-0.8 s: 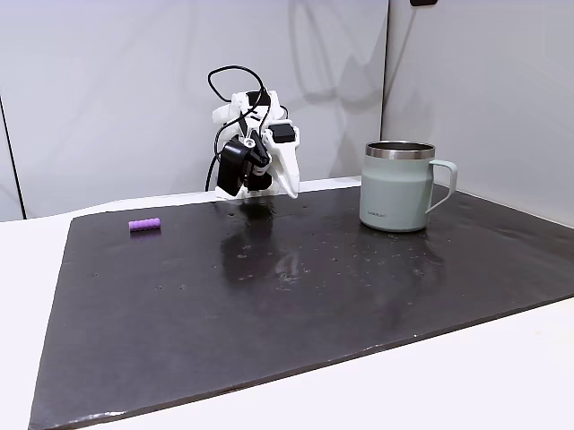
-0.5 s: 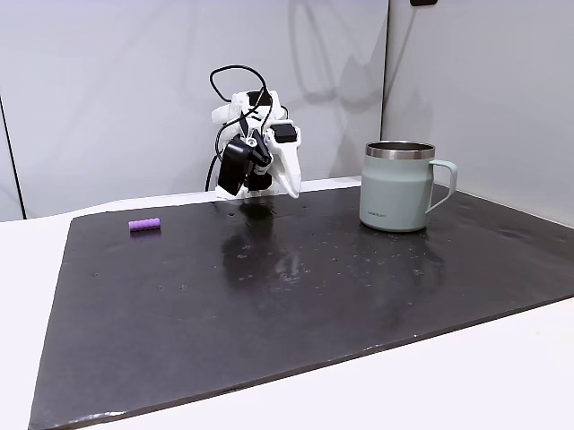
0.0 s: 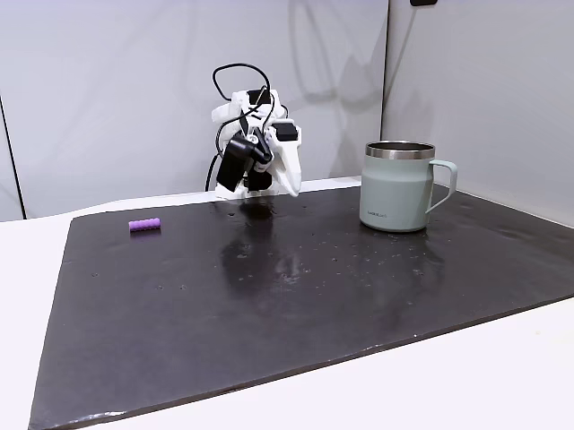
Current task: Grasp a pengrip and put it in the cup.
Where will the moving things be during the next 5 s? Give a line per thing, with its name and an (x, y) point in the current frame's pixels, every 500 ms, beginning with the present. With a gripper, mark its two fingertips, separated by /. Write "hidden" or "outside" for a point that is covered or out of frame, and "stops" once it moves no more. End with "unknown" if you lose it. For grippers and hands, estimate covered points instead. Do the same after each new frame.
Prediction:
purple pen grip: (144, 225) (144, 225) (144, 225) (144, 225) (144, 225) (144, 225) (143, 216) (135, 166) (171, 103) (297, 91) (364, 102)
white robot gripper: (297, 195)/(294, 195) (250, 157)/(249, 156) (203, 118)/(204, 117) (145, 132)/(151, 131) (125, 184)/(132, 177) (135, 223)/(138, 211) (137, 225)/(138, 215) (125, 168)/(126, 164) (163, 102)/(166, 99) (291, 91)/(280, 90) (363, 103)/(352, 102)

